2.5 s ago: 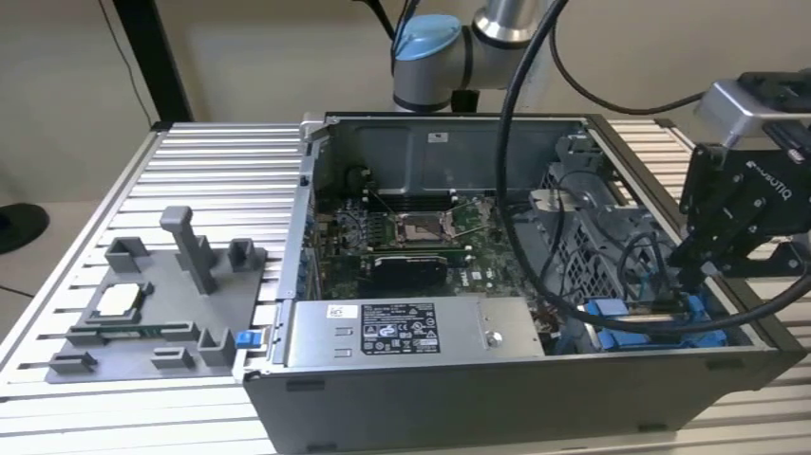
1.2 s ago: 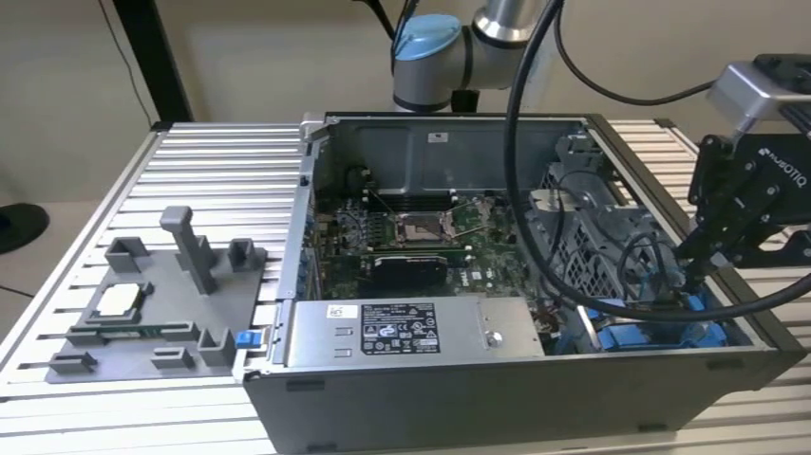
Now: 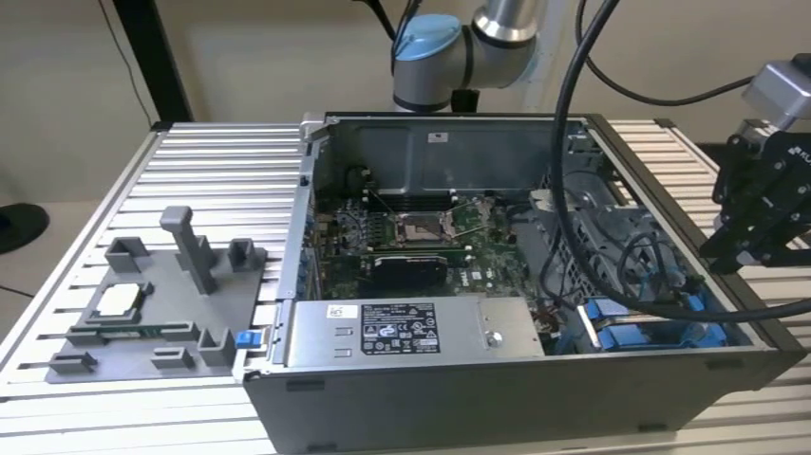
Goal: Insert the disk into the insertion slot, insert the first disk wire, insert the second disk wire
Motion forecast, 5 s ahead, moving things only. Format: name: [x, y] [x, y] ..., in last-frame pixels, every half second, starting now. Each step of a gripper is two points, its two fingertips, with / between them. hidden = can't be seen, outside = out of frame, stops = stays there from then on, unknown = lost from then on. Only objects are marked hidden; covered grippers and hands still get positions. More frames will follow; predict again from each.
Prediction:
gripper: [712, 260]/[712, 260] [716, 260]/[716, 260] [718, 260]/[718, 260] [718, 260]/[718, 260] [719, 260]/[719, 260] [718, 261]/[718, 261] [713, 263]/[713, 263] [702, 247]/[724, 280] [689, 224]/[741, 302] [687, 229]/[738, 306] [685, 231]/[735, 309]

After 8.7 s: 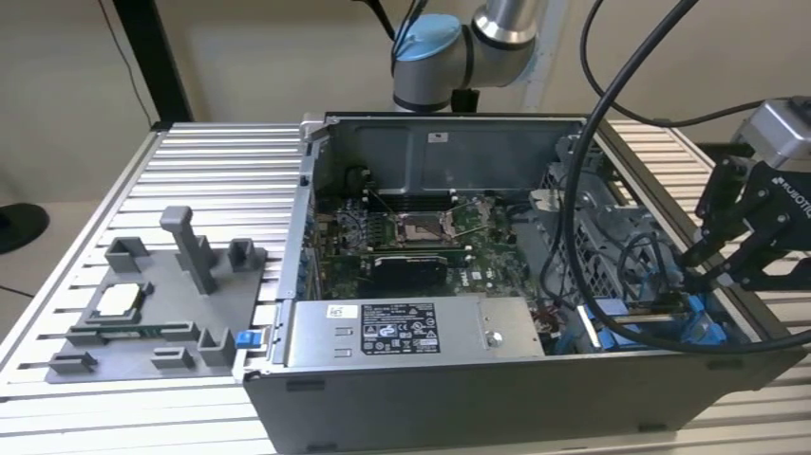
gripper: [680, 230]/[724, 308] [679, 230]/[724, 308] [679, 231]/[723, 308] [678, 230]/[721, 308] [678, 230]/[720, 308] [682, 248]/[706, 293] [687, 273]/[687, 273] [687, 273]/[687, 273] [689, 270]/[689, 270] [693, 264]/[693, 264] [697, 254]/[697, 254]

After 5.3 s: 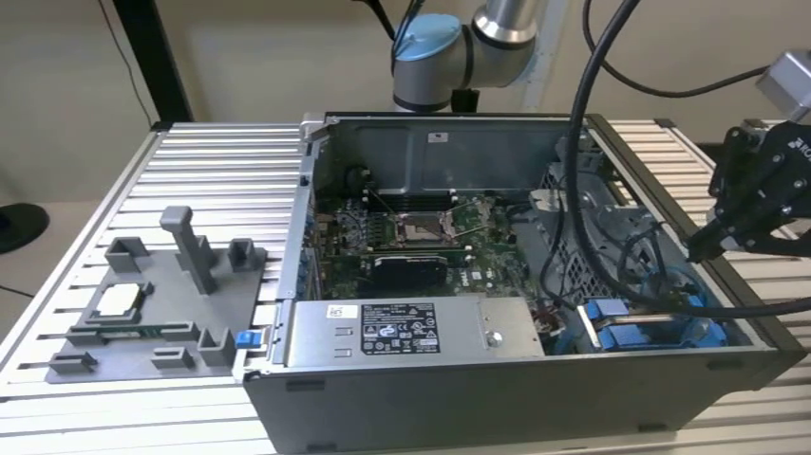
black disk cable: [650, 253] [645, 251] [639, 250] [635, 250] [634, 253] [633, 257] stops
gripper: [697, 249]/[697, 249] [688, 244]/[688, 244] [673, 243]/[673, 243] [654, 244]/[654, 244] [643, 245]/[643, 245] [642, 251]/[642, 251] [640, 264]/[640, 264] [645, 278]/[645, 278] [654, 282]/[654, 282] stops

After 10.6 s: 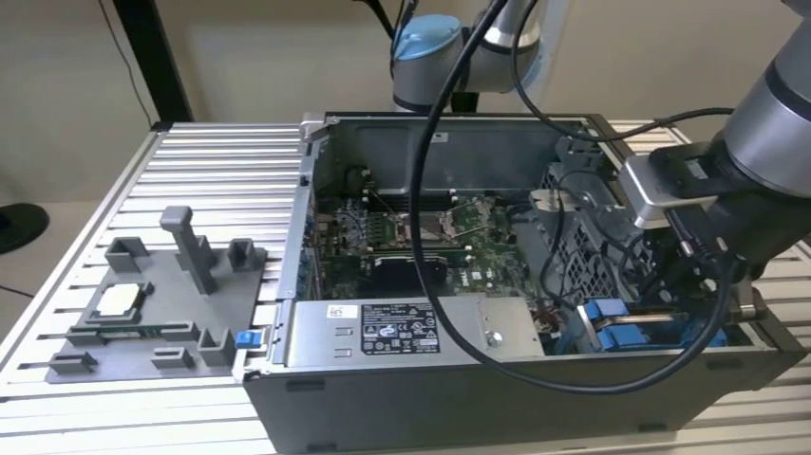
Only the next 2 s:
gripper: [648, 295]/[648, 295] [645, 299]/[645, 299] [632, 253]/[672, 335] [642, 238]/[684, 322] [652, 221]/[699, 306]

